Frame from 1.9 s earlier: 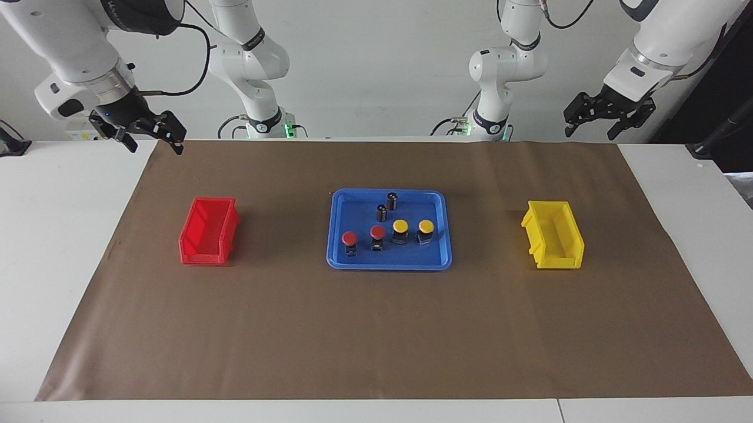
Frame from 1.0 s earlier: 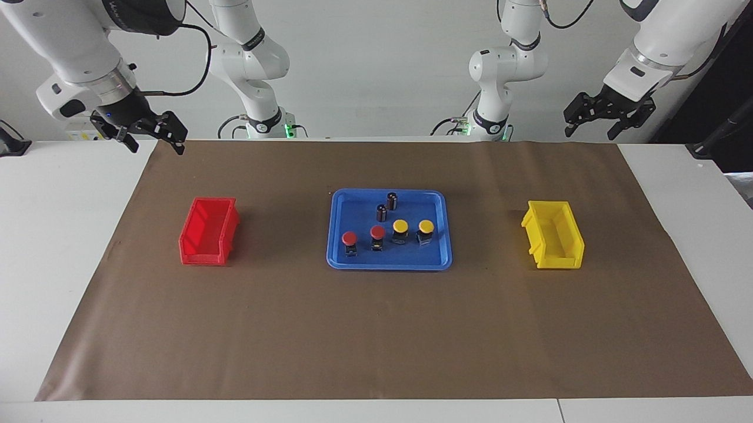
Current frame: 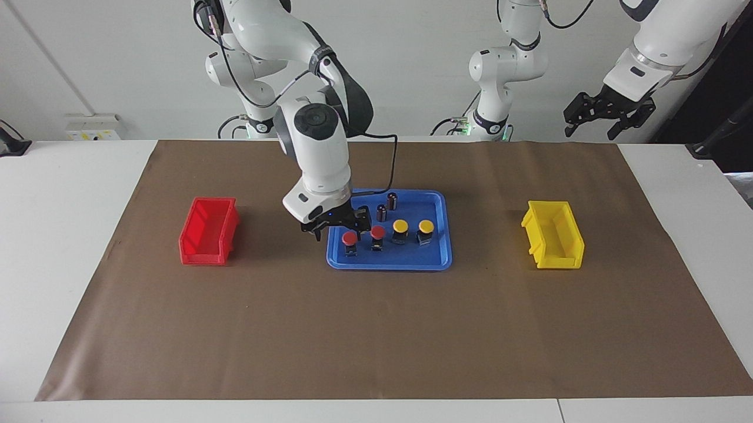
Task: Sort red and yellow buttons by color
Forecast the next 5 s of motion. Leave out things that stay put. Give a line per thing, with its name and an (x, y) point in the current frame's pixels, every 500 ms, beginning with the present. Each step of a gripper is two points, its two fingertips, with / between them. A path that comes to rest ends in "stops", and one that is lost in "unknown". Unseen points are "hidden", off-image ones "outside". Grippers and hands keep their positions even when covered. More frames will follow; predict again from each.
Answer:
red push button: (349, 243) (349, 243) (349, 243) (347, 242) (308, 230) (205, 204) (207, 214) (209, 215) (214, 215) stops
yellow push button: (426, 231) (426, 231) (426, 231) (426, 231) (426, 231) (426, 231) (427, 231) (431, 230) (495, 218) (556, 217) (553, 218)
robot's left gripper: (570, 134)/(610, 136) (570, 134)/(610, 136) (571, 135)/(611, 137) (574, 147)/(614, 149) (478, 184)/(514, 183) (423, 226)/(453, 224) (415, 229)/(442, 227) (422, 230)/(436, 228) (492, 211)/(507, 209) (566, 209)/(582, 210) (552, 214)/(567, 216)
robot's right gripper: (319, 238)/(356, 238) (331, 242)/(365, 242) (335, 240)/(365, 240) (341, 242)/(358, 241) (304, 224)/(321, 224) (183, 201)/(200, 199) (199, 212)/(215, 210) (200, 214)/(215, 212) (196, 214)/(221, 210) (230, 211)/(268, 206) (343, 230)/(371, 228)

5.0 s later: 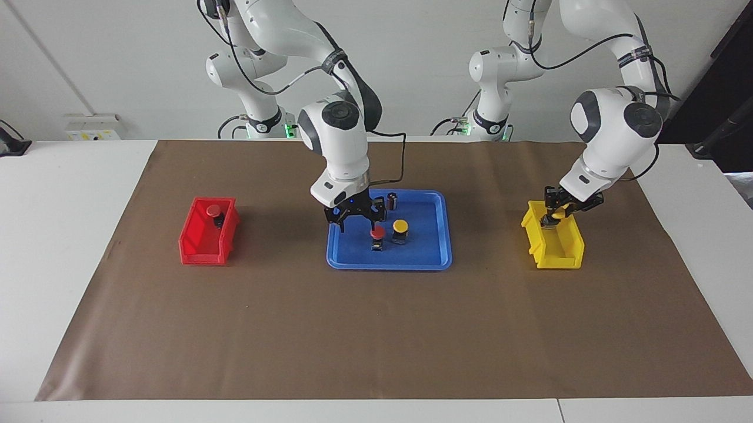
red push button: (376, 237) (376, 237) (376, 237) (376, 237) (370, 236) (244, 214) (206, 221) (205, 227) (211, 229) stops
yellow push button: (400, 231) (400, 231) (400, 231) (400, 231) (400, 231) (400, 231) (400, 231) (401, 231) (417, 231) (467, 234) (560, 241)
robot's left gripper: (551, 214)/(566, 216) (548, 218)/(562, 219) (549, 219)/(566, 220) (549, 216)/(572, 218) (519, 211)/(554, 212) (431, 219)/(464, 217) (387, 225)/(418, 221) (390, 231)/(414, 227) (395, 233)/(408, 229) (478, 238)/(493, 235) (573, 242)/(588, 238)
robot's right gripper: (343, 230)/(372, 229) (360, 231)/(387, 230) (361, 236)/(387, 235) (363, 238)/(385, 237) (362, 237)/(377, 237) (228, 213)/(245, 210) (193, 224)/(209, 221) (195, 230)/(210, 227) (194, 232)/(216, 228) (185, 207)/(224, 203) (146, 137)/(189, 138)

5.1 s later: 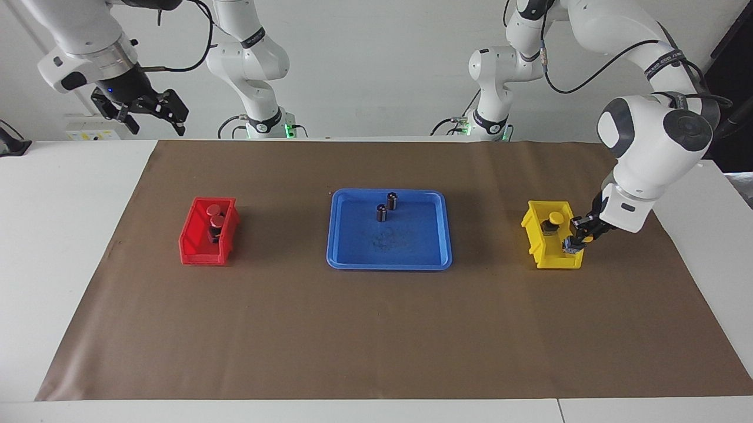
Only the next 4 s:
yellow push button: (576, 242) (567, 242) (560, 241) stops
robot's left gripper: (577, 241)/(592, 238) (569, 242)/(582, 237) (563, 241)/(575, 236) (557, 244)/(568, 239) (559, 245)/(572, 239) (565, 243)/(580, 236) (576, 223)/(610, 215) (569, 181)/(607, 176) (588, 158)/(629, 157)
robot's right gripper: (136, 131)/(179, 133) (122, 140)/(164, 144) (123, 136)/(165, 140) (131, 138)/(175, 141) stops

